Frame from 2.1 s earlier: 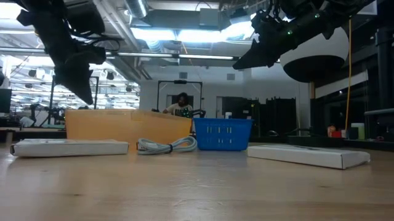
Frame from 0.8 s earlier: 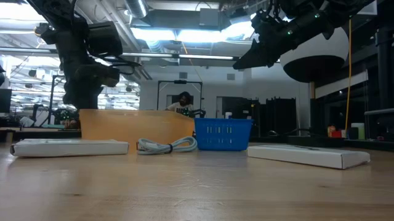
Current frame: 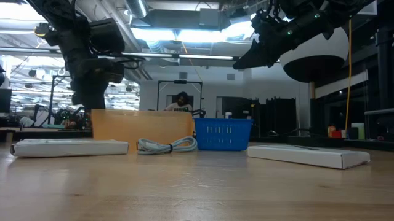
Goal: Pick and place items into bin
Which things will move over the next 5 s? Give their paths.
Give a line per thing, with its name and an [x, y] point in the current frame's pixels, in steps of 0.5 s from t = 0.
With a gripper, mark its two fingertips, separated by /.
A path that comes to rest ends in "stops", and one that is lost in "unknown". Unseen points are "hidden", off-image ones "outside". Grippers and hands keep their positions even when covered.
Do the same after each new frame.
robot's left gripper: [104, 119]/[104, 119] [100, 114]/[100, 114] [115, 78]/[115, 78] [129, 60]/[129, 60] [126, 50]/[126, 50] [116, 53]/[116, 53] [72, 54]/[72, 54] [36, 64]/[36, 64] [25, 114]/[25, 114] [35, 138]/[35, 138] [29, 145]/[29, 145]
robot's right gripper: [235, 67]/[235, 67] [235, 67]/[235, 67] [235, 67]/[235, 67] [232, 57]/[232, 57] [231, 51]/[231, 51] [212, 54]/[212, 54] [175, 53]/[175, 53] [156, 53]/[156, 54] [143, 68]/[143, 69] [139, 72]/[139, 72] [138, 71]/[139, 71]

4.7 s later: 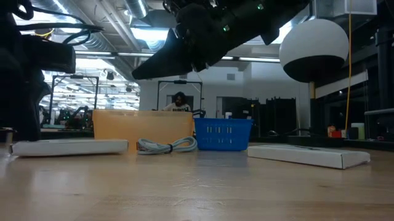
flat white box: [69, 147] [65, 148] [60, 149] [58, 149] [58, 147] [58, 146] stops
robot's left gripper: [34, 142]/[34, 142] [24, 146]/[24, 146] [28, 130]/[28, 130] [25, 130]/[25, 130] [18, 138]/[18, 138] [15, 143]/[15, 143] stops
robot's right gripper: [138, 72]/[139, 72] [137, 67]/[138, 68] [136, 65]/[137, 66] [137, 66]/[138, 67] [138, 67]/[138, 68] [141, 73]/[142, 74] [137, 105]/[137, 104] [121, 122]/[124, 108] [119, 140]/[122, 116] [116, 138]/[119, 113] [118, 143]/[118, 116]

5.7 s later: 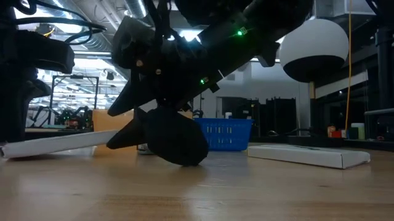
flat white box: [62, 144] [64, 143] [66, 137] [68, 131] [74, 127] [89, 90] [128, 53] [164, 60] [200, 67] [216, 75] [218, 84]
robot's left gripper: [14, 143]/[14, 143] [15, 143]/[15, 143] [15, 143]/[15, 143] [15, 142]/[15, 142] [18, 139]/[18, 139] [24, 114]/[24, 114] [69, 75]/[69, 75] [95, 56]/[95, 56] [105, 45]/[105, 45] [105, 44]/[105, 44] [107, 40]/[107, 40]
robot's right gripper: [122, 151]/[120, 124] [127, 152]/[122, 128] [115, 138]/[110, 113] [112, 126]/[111, 121] [115, 120]/[115, 119] [127, 89]/[127, 88] [159, 56]/[159, 55] [208, 57]/[208, 57] [221, 64]/[222, 64] [239, 58]/[239, 58] [234, 68]/[235, 69]

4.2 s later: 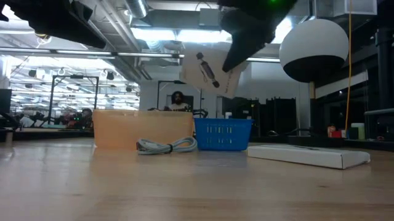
flat white box: [214, 69] [217, 79] [220, 88] [222, 97] [224, 102] [225, 107] [225, 112] [217, 117] [216, 124] [217, 128] [218, 132]
robot's left gripper: [104, 45]/[104, 45] [106, 41]/[106, 41] [111, 33]/[110, 33] [115, 21]/[115, 21] [115, 21]/[115, 21] [115, 21]/[115, 21] [115, 21]/[115, 21] [115, 21]/[115, 21] [114, 21]/[114, 21] [114, 21]/[114, 21] [110, 31]/[110, 31]
robot's right gripper: [228, 69]/[228, 68] [239, 59]/[240, 59] [233, 74]/[234, 75] [225, 89]/[226, 90] [223, 93]/[224, 94] [228, 103]/[229, 104] [221, 111]/[223, 113] [216, 108]/[219, 110] [212, 106]/[223, 113] [219, 97]/[228, 104] [220, 73]/[224, 77]

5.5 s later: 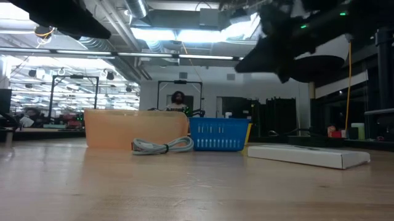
robot's left gripper: [110, 36]/[110, 36] [117, 42]/[116, 42] [133, 52]/[133, 52] [142, 55]/[142, 55] [152, 44]/[152, 44] stops
robot's right gripper: [236, 70]/[236, 70] [276, 66]/[276, 66] [327, 63]/[327, 63] outside outside outside outside outside outside outside outside

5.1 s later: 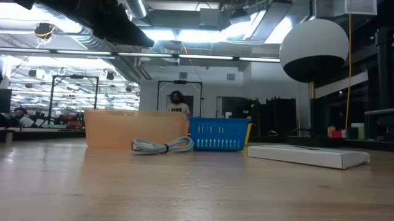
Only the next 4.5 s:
small green bottle: hidden [376, 35] [293, 67] [248, 76] [229, 83] [231, 84] [233, 85] hidden hidden hidden
robot's left gripper: [153, 45]/[153, 45] [147, 53]/[147, 53] [155, 60]/[155, 60] [154, 70]/[154, 70] [151, 74]/[151, 74] [151, 75]/[151, 75] [151, 75]/[151, 75] [151, 75]/[151, 75] [151, 75]/[151, 75] [145, 69]/[145, 68]
robot's right gripper: outside outside [287, 75]/[287, 78] [228, 74]/[232, 75] [226, 91]/[230, 91] [231, 85]/[235, 87] [225, 105]/[228, 105] [224, 121]/[229, 121] [223, 104]/[227, 104] [225, 75]/[225, 75]

